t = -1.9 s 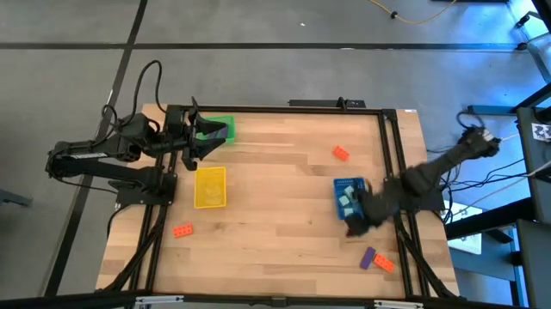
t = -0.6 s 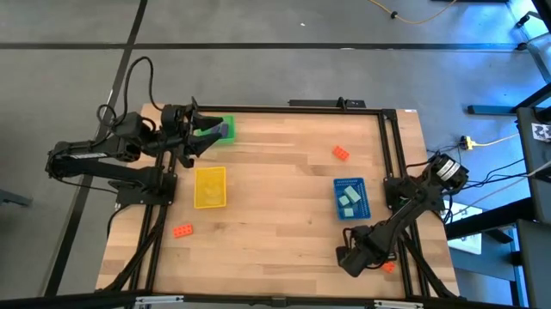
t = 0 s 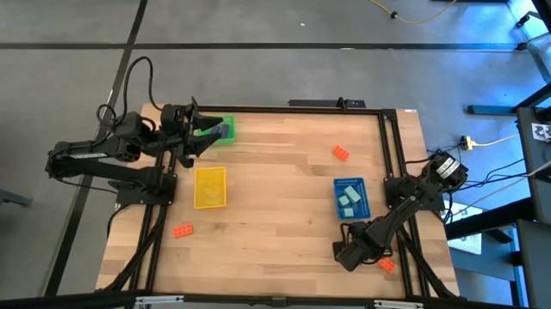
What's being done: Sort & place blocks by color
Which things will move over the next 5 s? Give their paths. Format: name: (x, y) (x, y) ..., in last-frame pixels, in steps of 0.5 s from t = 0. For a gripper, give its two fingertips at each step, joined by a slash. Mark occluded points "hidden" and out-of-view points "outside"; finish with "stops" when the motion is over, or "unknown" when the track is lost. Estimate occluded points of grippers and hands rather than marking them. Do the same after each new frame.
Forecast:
purple block: hidden hidden hidden (305, 205) (291, 171) (290, 168) (285, 166) (279, 164) (277, 167) (277, 164) (256, 152)
robot's left gripper: (222, 120)/(221, 133) (222, 120)/(221, 133) (223, 120)/(221, 133) (224, 121)/(222, 133) (237, 133)/(236, 146) (238, 134)/(236, 147) (258, 144)/(257, 157) (277, 154)/(277, 168) (279, 152)/(279, 166) (279, 156)/(279, 161) (261, 146)/(261, 152)
robot's right gripper: (351, 255)/(367, 254) (355, 250)/(363, 249) (354, 258)/(357, 254) (300, 209)/(300, 203) (288, 171)/(289, 165) (288, 171)/(289, 165) (285, 166)/(285, 160) (277, 168)/(277, 162) (276, 169)/(276, 163) (276, 169)/(276, 163) (289, 166)/(292, 149)

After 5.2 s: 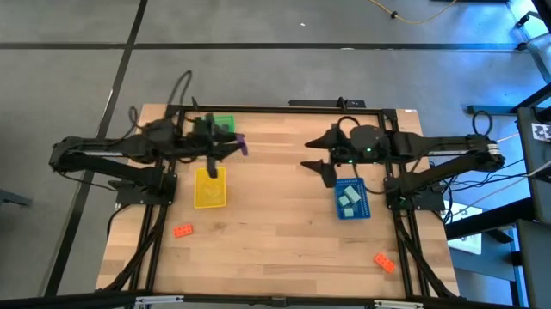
purple block: (242, 144) (229, 143) (229, 143) (229, 143) (229, 142) (227, 138) (225, 134) (224, 131) (224, 131) (224, 131) hidden
robot's left gripper: (244, 138)/(244, 143) (229, 136)/(229, 142) (229, 135)/(229, 141) (229, 136)/(229, 141) (229, 135)/(229, 140) (225, 106)/(229, 109) (216, 117)/(220, 119) (218, 126)/(222, 128) (216, 125)/(223, 128) (228, 108)/(235, 111) (238, 132)/(239, 140)

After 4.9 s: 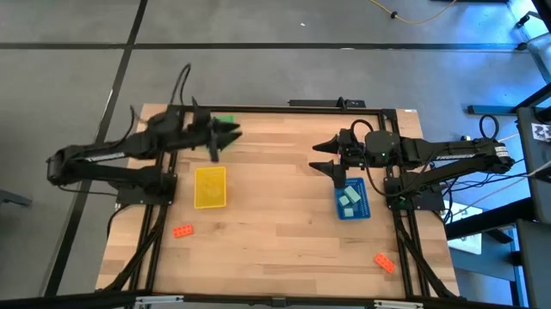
orange toy brick: (341, 153) (341, 153) (341, 153) (341, 153) (342, 153) (328, 148) (314, 143) (288, 151) (276, 154) (270, 159) (268, 163)
robot's left gripper: (240, 125)/(242, 132) (232, 139)/(232, 148) (232, 138)/(231, 147) (231, 137)/(230, 146) (231, 135)/(230, 144) (231, 135)/(229, 144) (223, 131)/(222, 140) (223, 131)/(222, 140) (234, 131)/(235, 142) (265, 149)/(263, 164) (275, 155)/(273, 171)
robot's right gripper: (309, 164)/(313, 149) (309, 164)/(313, 148) (310, 155)/(317, 142) (340, 152)/(353, 143) (337, 160)/(347, 150) (340, 162)/(346, 155) (320, 152)/(324, 147) (282, 160)/(285, 154) (272, 160)/(274, 152) (266, 171)/(267, 162) (266, 171)/(267, 163)

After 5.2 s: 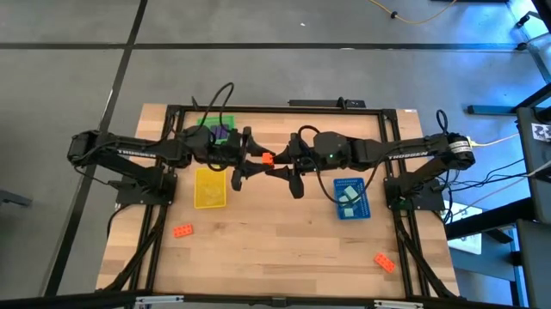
orange toy brick: (268, 163) (263, 162) (226, 150) (219, 153) (219, 153) (219, 153) (219, 153) (215, 155) (207, 161) hidden (208, 181)
robot's left gripper: (275, 156)/(273, 167) (270, 156)/(269, 164) (232, 142)/(231, 150) (224, 145)/(223, 152) (224, 145)/(223, 152) (224, 145)/(223, 152) (224, 145)/(223, 152) (224, 145)/(223, 152) (220, 149)/(221, 156) (206, 169)/(208, 175) (215, 178)/(215, 184)
robot's right gripper: (266, 172)/(267, 163) (268, 178)/(269, 162) (299, 167)/(304, 148) stops

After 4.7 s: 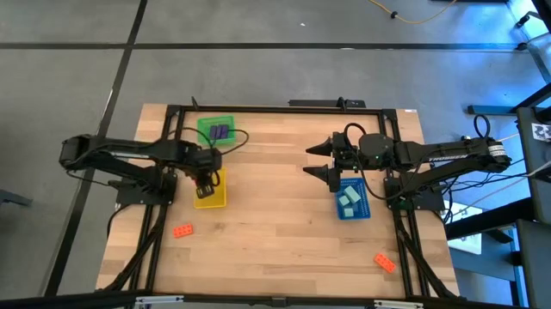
robot's left gripper: (209, 175)/(211, 181) (214, 179)/(215, 185) (213, 178)/(214, 186) (212, 178)/(213, 189) (230, 158)/(233, 169) (224, 130)/(226, 142) stops
robot's right gripper: (303, 169)/(306, 152) (303, 169)/(306, 152) (303, 169)/(306, 152) (303, 169)/(306, 151) (303, 169)/(306, 151) (303, 169)/(306, 151) (303, 169)/(306, 150) (322, 195)/(328, 180) (378, 258)/(392, 246) (375, 263)/(390, 253) (376, 266)/(390, 255)

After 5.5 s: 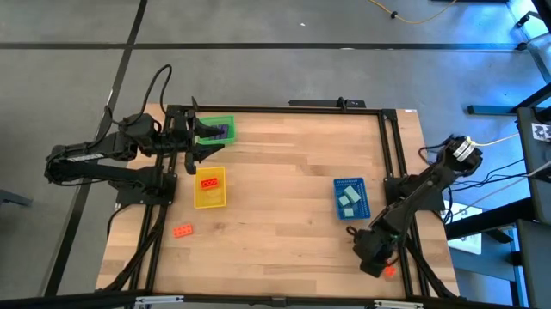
orange toy brick: (386, 268) (336, 222) (287, 176) (267, 159) (267, 159) (267, 160) (260, 158) (235, 146) (221, 142) (216, 157) (212, 173)
robot's left gripper: (224, 132)/(225, 145) (224, 132)/(225, 145) (242, 145)/(241, 156) (257, 153)/(258, 165) (277, 159)/(276, 176) (277, 163)/(277, 171) (273, 163)/(273, 170) (246, 146)/(247, 153) (232, 141)/(233, 147) (223, 155)/(225, 161) (213, 179)/(215, 184)
robot's right gripper: (379, 268)/(383, 262) (302, 222)/(302, 215) (265, 161)/(266, 152) (265, 163)/(266, 154) (266, 163)/(266, 154) (266, 164)/(266, 156) (269, 165)/(270, 146) (301, 158)/(306, 136) (306, 167)/(310, 150) (305, 162)/(309, 145) (305, 162)/(309, 145)

